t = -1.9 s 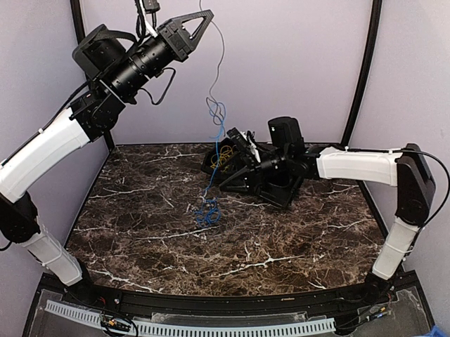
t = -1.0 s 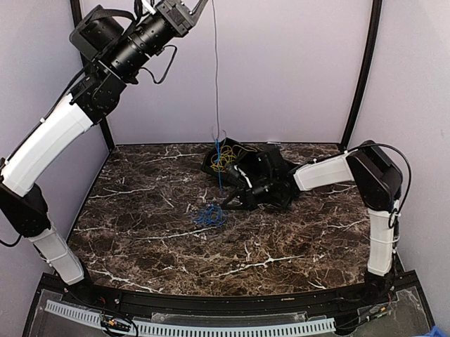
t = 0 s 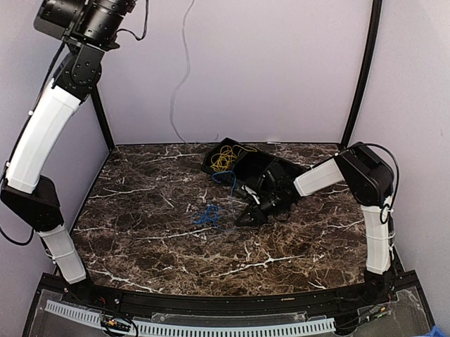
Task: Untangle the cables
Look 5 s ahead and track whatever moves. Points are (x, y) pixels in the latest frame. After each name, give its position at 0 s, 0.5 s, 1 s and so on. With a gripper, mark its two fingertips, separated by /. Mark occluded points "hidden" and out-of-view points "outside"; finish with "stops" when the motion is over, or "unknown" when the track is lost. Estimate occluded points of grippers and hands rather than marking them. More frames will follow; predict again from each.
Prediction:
grey cable: (183, 86) (169, 75) (199, 95) (240, 125) (240, 123) (241, 118) (241, 130) (244, 149) (246, 156) (247, 149) (247, 145)
blue cable: (221, 203) (219, 212) (217, 215) stops
robot's left gripper: outside outside (222, 56)/(223, 56) (247, 77)/(248, 77) (243, 74)/(243, 74) (241, 62)/(242, 62) (246, 99)/(247, 99) (252, 121)/(252, 121) (254, 137)/(254, 137) (254, 117)/(255, 117) (254, 117)/(254, 117)
robot's right gripper: (237, 225)/(237, 225) (241, 224)/(241, 224) (261, 219)/(263, 204) (297, 207)/(305, 184) (298, 211)/(308, 189) (299, 210)/(310, 188) (299, 211)/(310, 189) (299, 212)/(310, 190) (298, 214)/(308, 193) (259, 181)/(269, 164) (237, 171)/(247, 160)

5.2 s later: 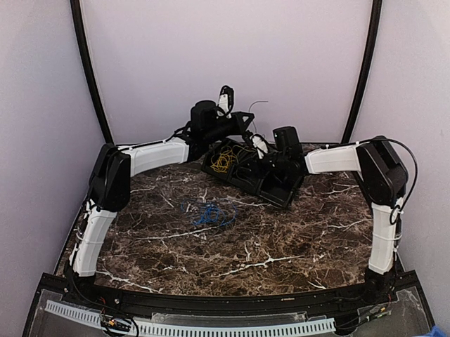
grey cable: (247, 145) (244, 151) (246, 147) (249, 146) (250, 156) (252, 166) (255, 172) stops
robot's left gripper: (253, 117)/(253, 117) (249, 128)/(249, 128) (246, 124)/(246, 124) (245, 120)/(245, 120) (240, 141)/(241, 141) (248, 166)/(248, 166) (246, 163)/(252, 163) (235, 147)/(242, 147) (175, 169)/(197, 169) (167, 178)/(190, 180) (153, 180)/(179, 178)
robot's right gripper: (238, 167)/(241, 164) (251, 157)/(255, 154) (233, 174)/(238, 166) (238, 167)/(238, 167) (258, 161)/(258, 160) (264, 159)/(271, 155) (277, 165)/(286, 159) (285, 159)/(295, 149) (278, 172)/(287, 164) (273, 174)/(280, 168) (272, 175)/(275, 172)

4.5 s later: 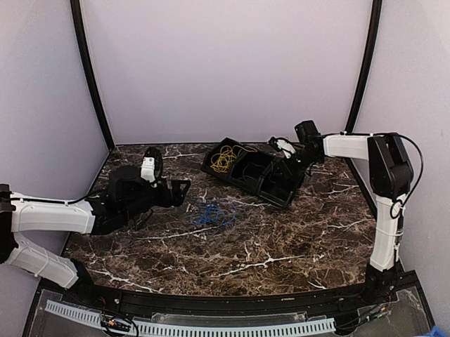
grey cable: (256, 173) (256, 173) (253, 164) (249, 163) (251, 172) stops
grey cable: (205, 212) (205, 212) (205, 212) (205, 212) (205, 212) (205, 212) (205, 212) (204, 210) (200, 202) (202, 187) (188, 123)
robot's left gripper: (165, 180)/(189, 182) (153, 180)/(179, 178) (153, 180)/(175, 178) (157, 177)/(176, 175) (160, 182)/(180, 180) (163, 200)/(179, 199) (173, 210)/(186, 211) (181, 218)/(184, 219) (181, 175)/(181, 175) (195, 151)/(195, 151) (159, 39)/(160, 39)
robot's right gripper: (272, 174)/(280, 168) (273, 174)/(274, 173) (267, 157)/(267, 157) (255, 158)/(255, 158) (255, 166)/(260, 164) (260, 154)/(267, 149) (235, 192)/(238, 184) (236, 197)/(239, 188) (225, 171)/(229, 158) (198, 170)/(198, 152) (193, 190)/(193, 187)

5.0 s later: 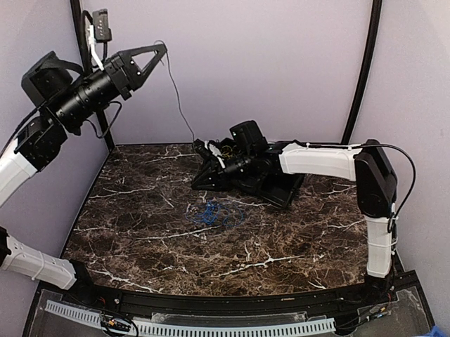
grey cable: (187, 124) (197, 115) (226, 113) (231, 123) (249, 132) (253, 144) (254, 153) (252, 160) (251, 167) (251, 170) (251, 172)
blue cable: (208, 216) (215, 222) (219, 225) stops
robot's left gripper: (165, 48)/(165, 48) (153, 3)/(153, 3) (194, 51)/(194, 51) (224, 74)/(224, 74) (235, 79)/(235, 79) (236, 105)/(236, 105) (239, 136)/(239, 136) (246, 162)/(246, 162) (252, 165)/(252, 165) (248, 168)/(252, 167) (236, 162)/(247, 161)
robot's right gripper: (192, 189)/(193, 186) (207, 215)/(207, 210) (250, 201)/(251, 190) (283, 213)/(289, 200) (291, 213)/(299, 197) stops

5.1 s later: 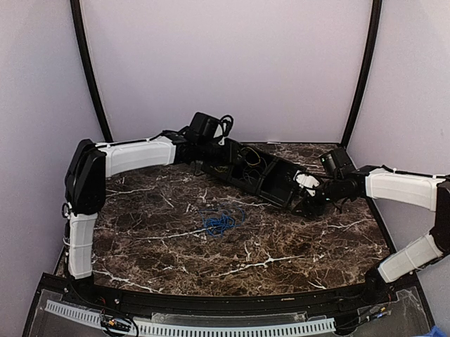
blue cable: (223, 220) (223, 220) (223, 220) (223, 220) (223, 220) (223, 218) (220, 200) (211, 156) (200, 106) (180, 108) (195, 103)
blue cable: (219, 225) (219, 225) (219, 225) (219, 225) (219, 225) (219, 225) (219, 224) (219, 223) (208, 218) (179, 223) (212, 205)
robot's left gripper: (232, 159)/(243, 158) (208, 167)/(219, 171) (215, 162)/(224, 167) (192, 208)/(202, 212) (201, 215)/(209, 212) (205, 212)/(206, 212) (210, 176)/(210, 176) (209, 129)/(209, 129) (170, 6)/(170, 6) outside (183, 12)/(183, 12)
robot's right gripper: (293, 212)/(301, 195) (293, 212)/(301, 194) (291, 198)/(300, 181) (277, 181)/(284, 164) (262, 197)/(267, 180) (263, 201)/(268, 184) (252, 167)/(260, 145) (223, 171)/(226, 157) (213, 198)/(214, 194) (213, 209)/(216, 203) (201, 205)/(203, 193)

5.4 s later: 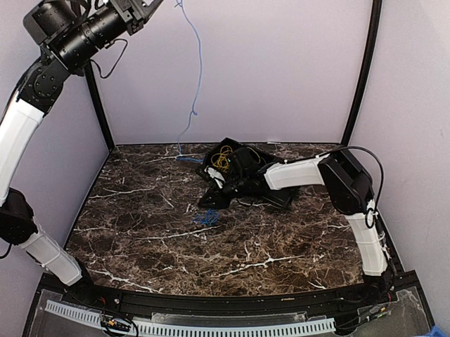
blue cable: (190, 90) (158, 98) (184, 143) (218, 139) (204, 169) (212, 161) (225, 147) (255, 127) (264, 128) (269, 121) (285, 76)
blue cable: (207, 218) (213, 227) (215, 229) (215, 229) (215, 229) (215, 229) (219, 225) (239, 212) (246, 208) (250, 207) (248, 218)
robot's left gripper: outside outside (188, 73)/(188, 73) (200, 93)/(200, 93) (202, 100)/(202, 100) (203, 101)/(203, 101) (192, 107)/(196, 102) (170, 143)/(181, 140) (209, 192)/(222, 194) (243, 202)/(252, 204) (243, 219)/(243, 219)
robot's right gripper: (199, 206)/(201, 202) (211, 221)/(215, 216) (228, 184)/(229, 166) (220, 157)/(227, 144) (228, 174)/(232, 159) (214, 171)/(214, 167) (237, 128)/(237, 128) (274, 98)/(274, 98) (281, 95)/(281, 95) (282, 93)/(282, 93) (309, 41)/(310, 41)

